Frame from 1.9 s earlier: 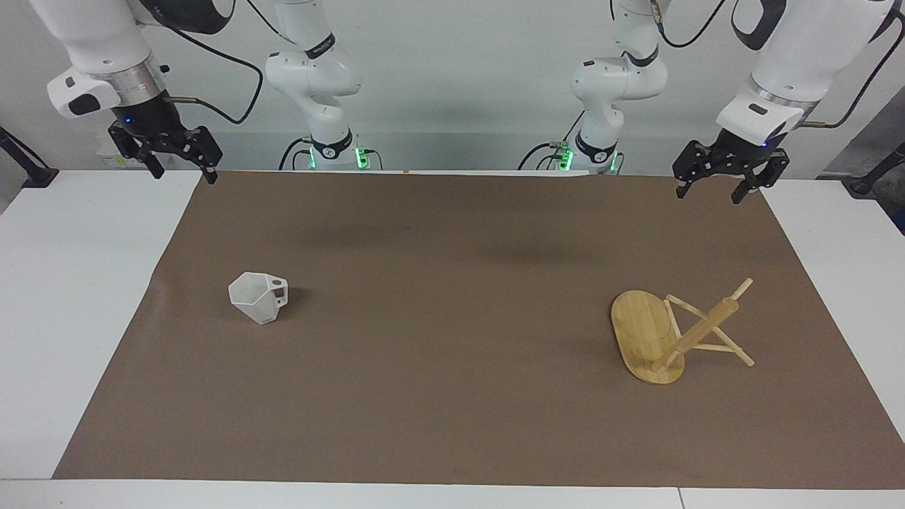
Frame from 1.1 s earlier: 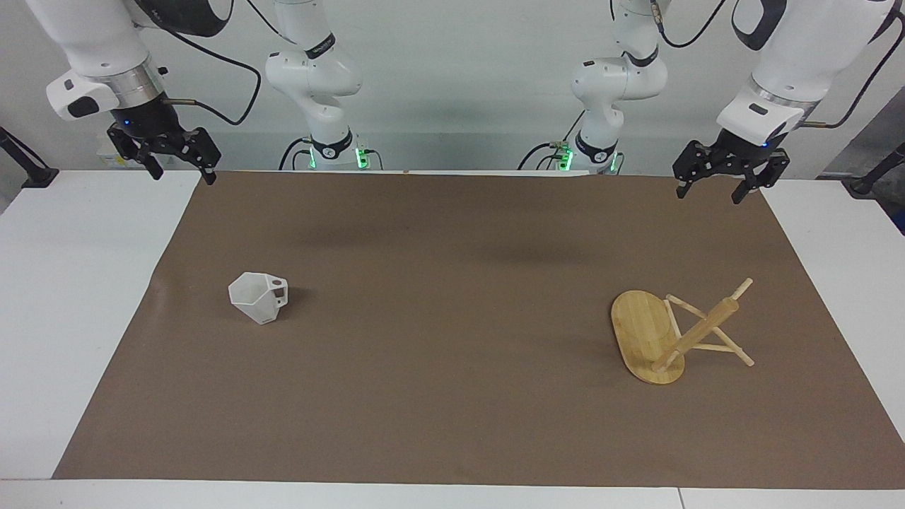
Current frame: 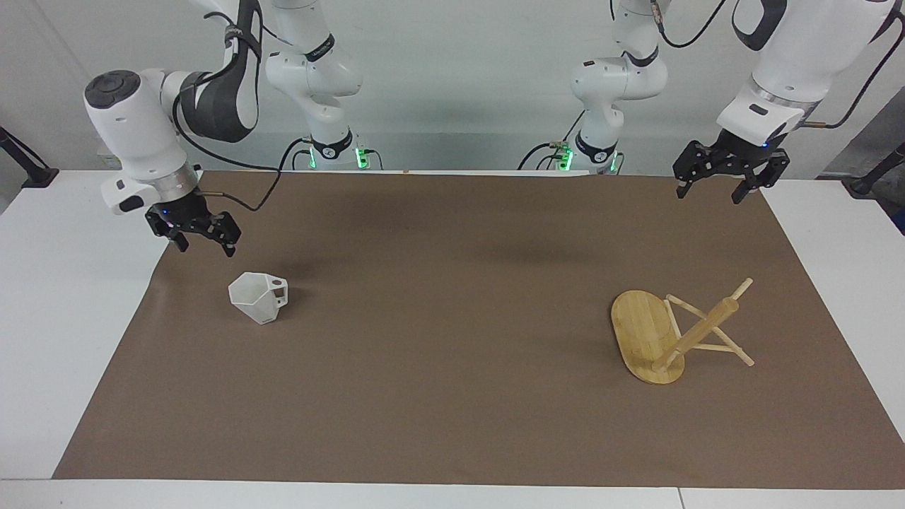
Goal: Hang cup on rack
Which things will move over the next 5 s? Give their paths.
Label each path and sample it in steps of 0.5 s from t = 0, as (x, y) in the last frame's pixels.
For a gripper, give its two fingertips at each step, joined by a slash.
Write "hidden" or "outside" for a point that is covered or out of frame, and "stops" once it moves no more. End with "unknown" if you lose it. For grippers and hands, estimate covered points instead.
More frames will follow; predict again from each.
white hexagonal cup: (259, 297) (259, 297) (259, 297) (259, 299) (257, 300) (250, 299) (253, 280) (317, 233) (394, 184) (465, 157) (523, 166)
robot's left gripper: (684, 194)/(735, 198) (684, 194)/(735, 198) (684, 194)/(735, 198) (684, 194)/(735, 198) (684, 194)/(735, 198) (680, 196)/(730, 200) (679, 196)/(729, 199) (672, 196)/(722, 202) (651, 214)/(684, 209) (649, 235)/(655, 211) (599, 223)/(603, 191)
robot's right gripper: (187, 250)/(230, 255) (198, 286)/(240, 291) (210, 301)/(249, 306) (221, 303)/(247, 306) (236, 304)/(239, 304) (231, 298)/(233, 298) (221, 283)/(223, 283) (286, 236)/(287, 236) (378, 197)/(379, 196) (442, 171)/(443, 170) (507, 176)/(509, 175)

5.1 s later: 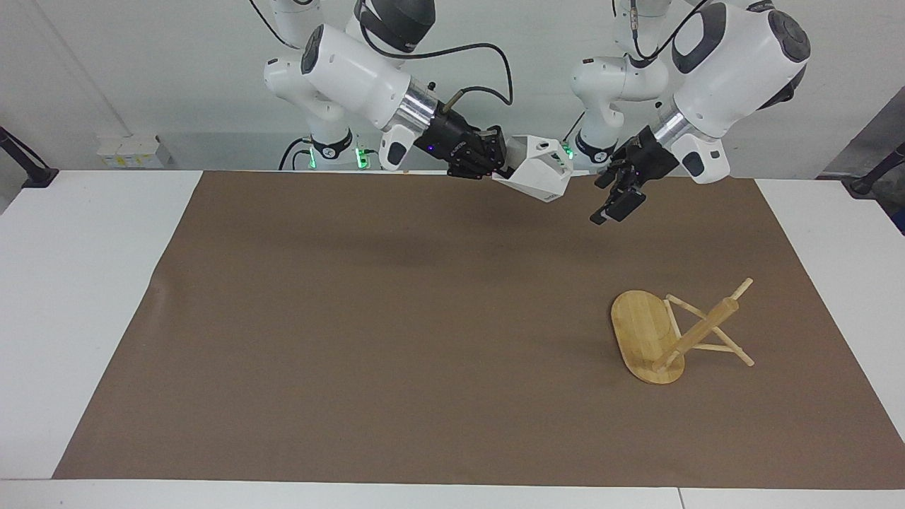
white hexagonal cup: (534, 168) (548, 178) (555, 177) (556, 177) (556, 177) (556, 176) (558, 177) (566, 194) (581, 220) (602, 256) (624, 288)
robot's left gripper: (597, 221)/(600, 188) (587, 213)/(584, 176) (581, 209)/(575, 170) (576, 208)/(570, 168) (573, 208)/(566, 169) (571, 206)/(565, 177) (572, 207)/(566, 178) (583, 224)/(571, 195) (606, 246)/(587, 218) (620, 273)/(596, 247) (642, 294)/(614, 271)
robot's right gripper: (513, 179)/(514, 178) (526, 188)/(528, 188) (533, 188)/(534, 187) (533, 187)/(535, 186) (533, 187)/(535, 186) (533, 186)/(534, 185) (530, 188)/(536, 185) (517, 193)/(541, 179) (493, 201)/(530, 181) (424, 204)/(466, 184) (298, 206)/(342, 187)

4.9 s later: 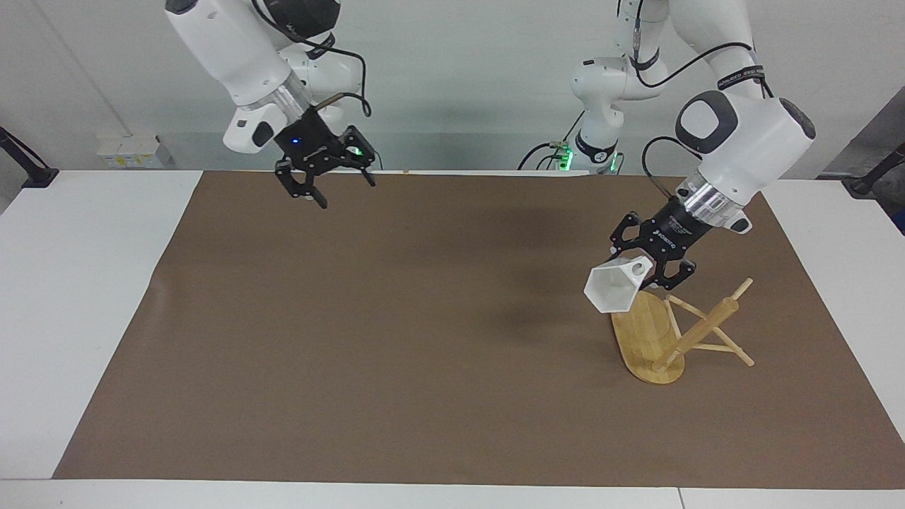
white hexagonal cup: (618, 284) (640, 299) (656, 309) (666, 316) (673, 326) stops
robot's left gripper: (637, 290)/(610, 266) (657, 303)/(627, 282) (666, 306)/(636, 289) (673, 308)/(643, 292) (688, 301)/(646, 277) (693, 277)/(658, 244) (674, 248)/(670, 218) (662, 229)/(687, 213) (669, 202)/(712, 200) (677, 191)/(727, 193) (673, 174)/(724, 177)
robot's right gripper: (328, 205)/(373, 185) (221, 193)/(271, 182) (190, 168)/(246, 165) (215, 144)/(269, 142) (253, 142)/(306, 135) (240, 147)/(293, 141) (226, 150)/(280, 145) (219, 151)/(274, 147) stops

